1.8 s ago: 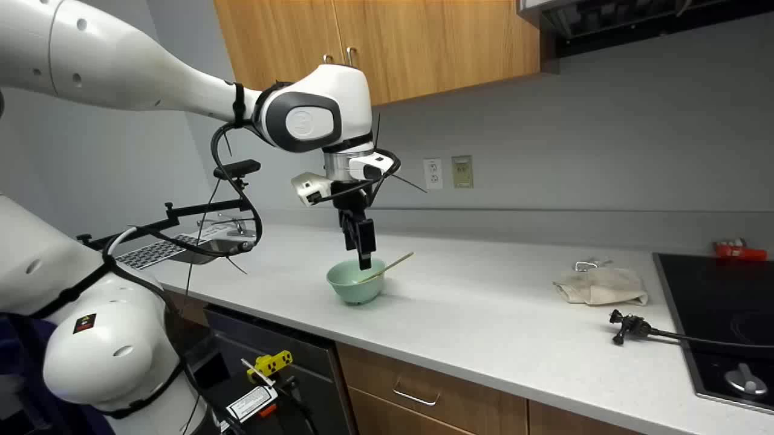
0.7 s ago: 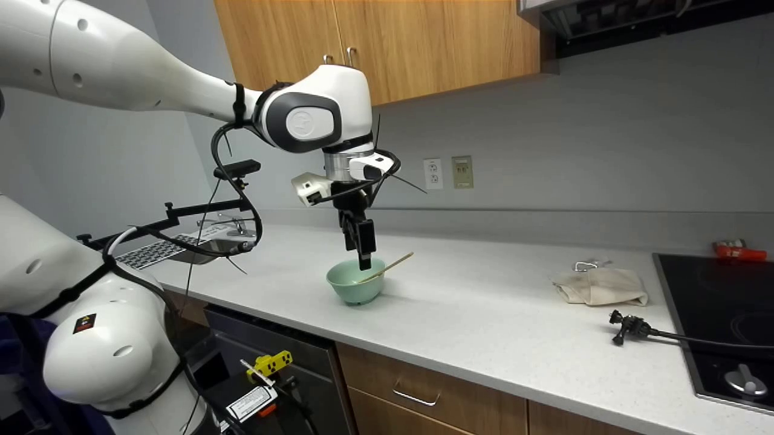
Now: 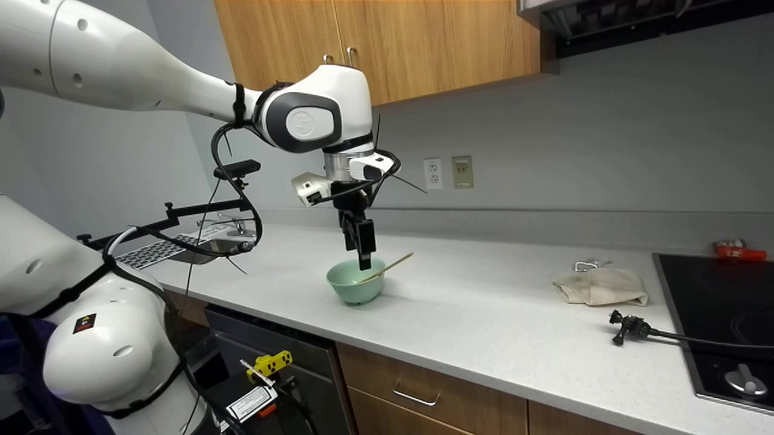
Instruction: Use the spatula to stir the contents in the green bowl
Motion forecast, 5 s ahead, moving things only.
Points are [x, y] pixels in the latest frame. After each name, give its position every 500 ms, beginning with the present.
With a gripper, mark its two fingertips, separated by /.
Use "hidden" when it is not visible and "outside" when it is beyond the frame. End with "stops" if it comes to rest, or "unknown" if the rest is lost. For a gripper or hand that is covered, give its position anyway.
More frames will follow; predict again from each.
gripper: [366, 269]/[353, 251] [366, 269]/[353, 251] [366, 269]/[353, 251] [366, 269]/[353, 251] [366, 269]/[353, 251] [371, 266]/[357, 249] [385, 261]/[370, 245] [396, 257]/[380, 242] [402, 254]/[387, 239] stops

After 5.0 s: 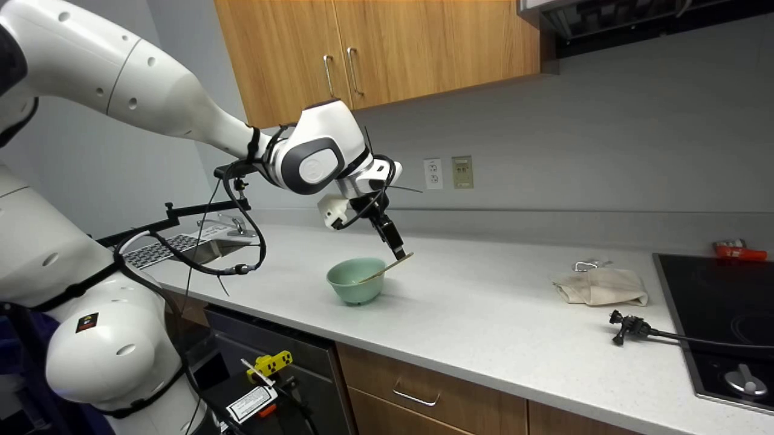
wooden spatula: [377, 273] [377, 273] [377, 273] [377, 273] [377, 273] [377, 273] [368, 277] [362, 275] [363, 266] [373, 257] [377, 255]
green bowl: [357, 282] [357, 282] [357, 282] [357, 282] [357, 282] [357, 282] [338, 292] [328, 299] [328, 301] [337, 296] [346, 293]
yellow food piece: hidden hidden hidden hidden hidden hidden hidden [331, 304] [334, 303] hidden [354, 297]
gripper: [401, 257]/[388, 241] [401, 265]/[390, 247] [399, 256]/[393, 236] [400, 253]/[396, 232] [392, 259]/[390, 238] [398, 269]/[398, 250] [404, 270]/[404, 262] [403, 259]/[403, 258] [402, 242]/[401, 240] [408, 227]/[407, 226] [407, 218]/[406, 217]

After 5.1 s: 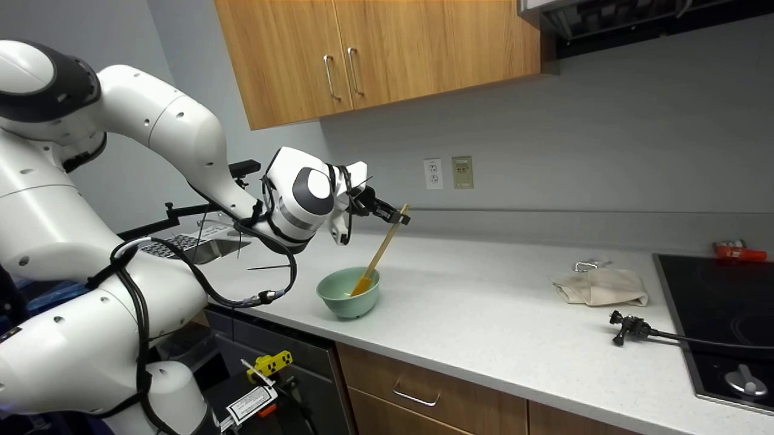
gripper: [406, 221]/[405, 220] [407, 230]/[405, 229] [406, 211]/[404, 210] [404, 234]/[402, 233] [405, 236]/[403, 236] [404, 214]/[402, 213] [397, 229]/[395, 228] [397, 223]/[395, 222] [404, 207]/[402, 207] [402, 212]/[400, 212] [397, 222]/[395, 222]

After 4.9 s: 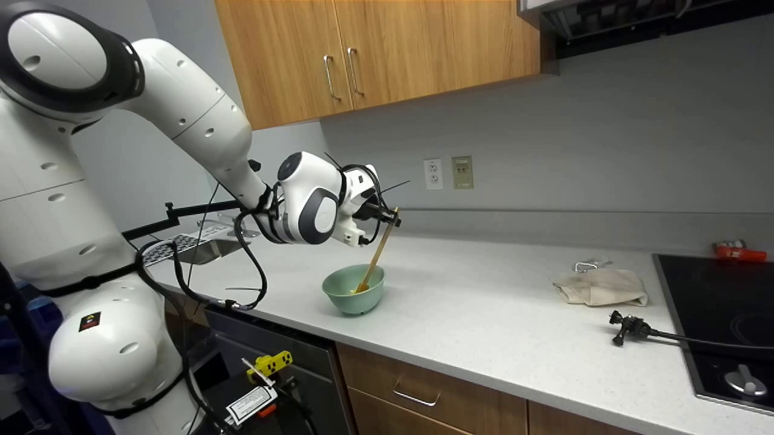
wooden spatula: [375, 256] [377, 254] [378, 254] [380, 254] [383, 260] [382, 261] [388, 254] [389, 250] [387, 254] [385, 252] [384, 247]
gripper: [397, 223]/[395, 222] [397, 219]/[395, 218] [398, 218]/[397, 217] [400, 219]/[398, 218] [410, 232]/[408, 231] [411, 234]/[410, 233] [416, 222]/[414, 221] [412, 216]/[410, 215] [411, 222]/[409, 221] [411, 222]/[409, 221] [409, 211]/[407, 210]

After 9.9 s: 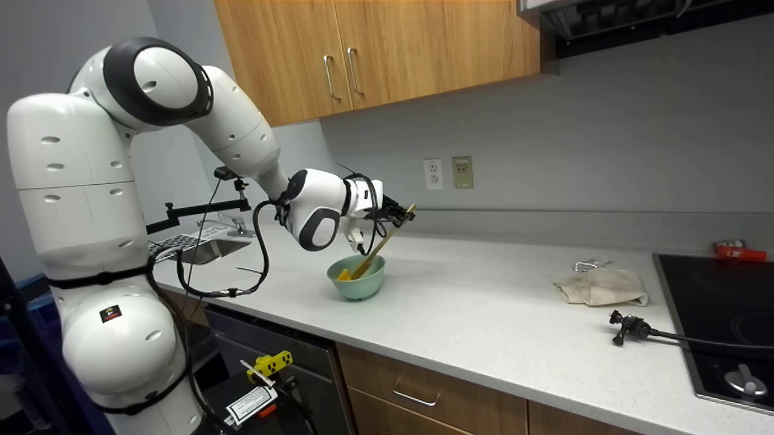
gripper: [411, 216]/[410, 215] [398, 203]/[396, 202] [398, 201]/[396, 200] [404, 209]/[402, 208] [408, 211]/[406, 210] [405, 210]/[404, 208] [401, 206]/[399, 204] [404, 224]/[402, 223] [405, 218]/[404, 218] [406, 217]/[404, 216] [405, 223]/[404, 222]

